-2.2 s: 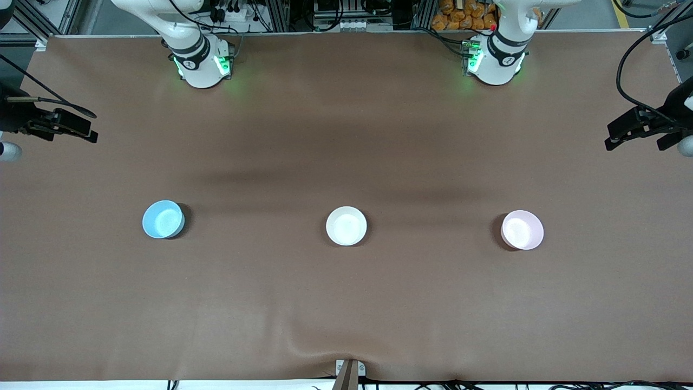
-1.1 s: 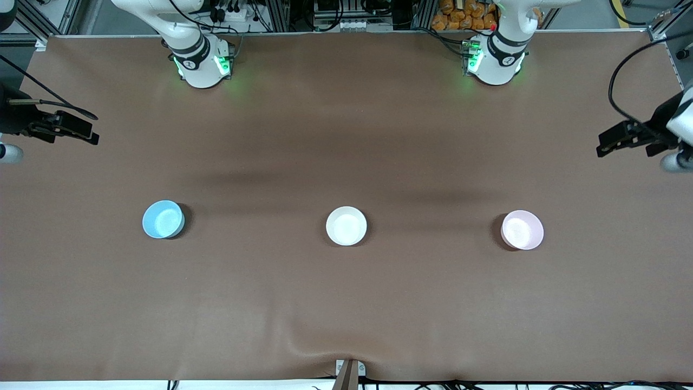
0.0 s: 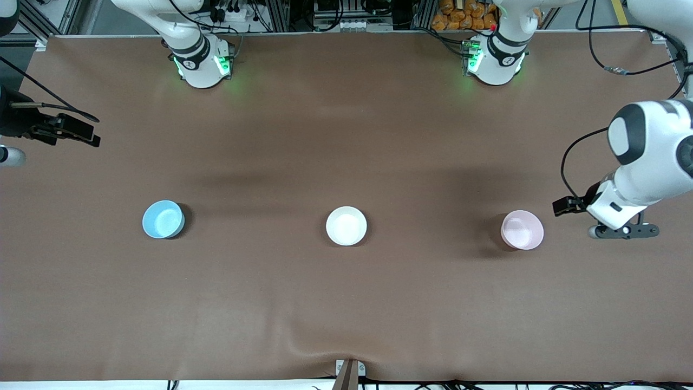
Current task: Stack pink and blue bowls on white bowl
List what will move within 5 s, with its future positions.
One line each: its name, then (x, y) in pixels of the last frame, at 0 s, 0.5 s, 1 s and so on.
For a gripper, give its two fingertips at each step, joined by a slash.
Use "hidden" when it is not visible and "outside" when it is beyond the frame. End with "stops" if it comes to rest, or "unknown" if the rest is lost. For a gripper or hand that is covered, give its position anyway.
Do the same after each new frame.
pink bowl: (522, 230) (522, 230) (522, 230) (522, 230) (522, 230) (517, 232) (511, 234) (461, 230) (408, 227) (366, 227) (349, 225)
robot's left gripper: (557, 214)/(592, 212) (545, 229)/(577, 228) (536, 235)/(559, 235) (535, 235)/(551, 235) (538, 236)/(545, 236) (541, 237)/(542, 237) (533, 236)/(534, 236) (506, 233)/(507, 233) (431, 225)/(432, 225) (385, 224)/(386, 224) (369, 222)/(370, 222)
robot's right gripper: (58, 141)/(97, 143) (58, 142)/(98, 143) (60, 143)/(100, 144) (60, 144)/(100, 145) (61, 144)/(100, 145) (61, 144)/(100, 145) (61, 144)/(100, 145) (61, 144)/(100, 146) (63, 146)/(102, 148) (76, 160)/(114, 162) (97, 192)/(130, 195)

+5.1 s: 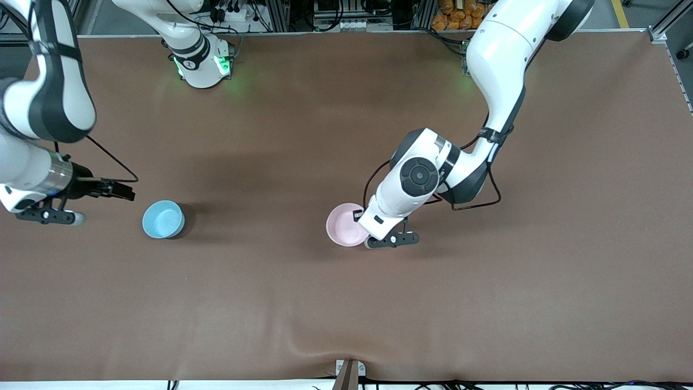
blue bowl: (163, 220) (164, 220) (164, 219) (164, 219) (164, 218) (175, 200) (221, 196) (277, 212) (318, 231) (338, 229) (344, 226)
robot's left gripper: (368, 222)/(369, 222) (362, 221)/(363, 220) (363, 221)/(364, 221) (363, 223)/(364, 223) (359, 224)/(367, 223) (349, 227)/(377, 224) (389, 234)/(422, 228) (466, 222)/(504, 215) (548, 180)/(592, 172) (546, 165)/(589, 159) (555, 161)/(598, 155)
robot's right gripper: (99, 195)/(131, 197) (113, 212)/(141, 214) (131, 221)/(157, 222) (146, 219)/(155, 220) (148, 220)/(149, 220) (154, 202)/(155, 202) (202, 192)/(203, 192) (265, 203)/(266, 204) (308, 224)/(308, 225) (327, 220)/(328, 220) (331, 216)/(332, 216)

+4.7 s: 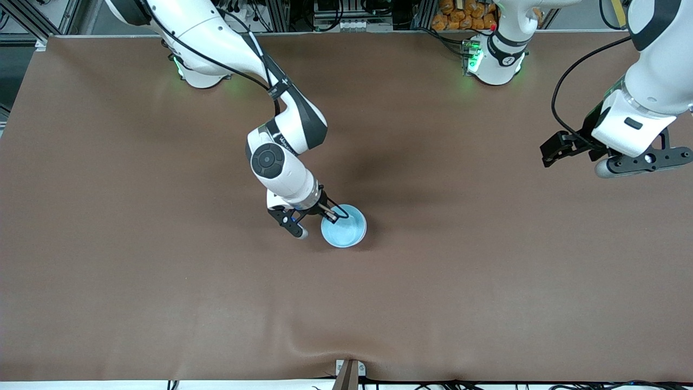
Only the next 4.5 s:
robot's left gripper: (546, 164)/(589, 157) (563, 162)/(605, 156) (564, 161)/(607, 155) (563, 157)/(606, 152) (564, 158)/(605, 152) (575, 156)/(618, 151) (581, 148)/(626, 144) stops
robot's right gripper: (330, 216)/(331, 217) (330, 215)/(331, 216) (330, 215)/(331, 216) (325, 211)/(337, 221) (281, 208)/(305, 225) (176, 196)/(205, 205) (100, 166)/(136, 167) (43, 132)/(86, 129) (35, 124)/(79, 124) (37, 123)/(80, 125)

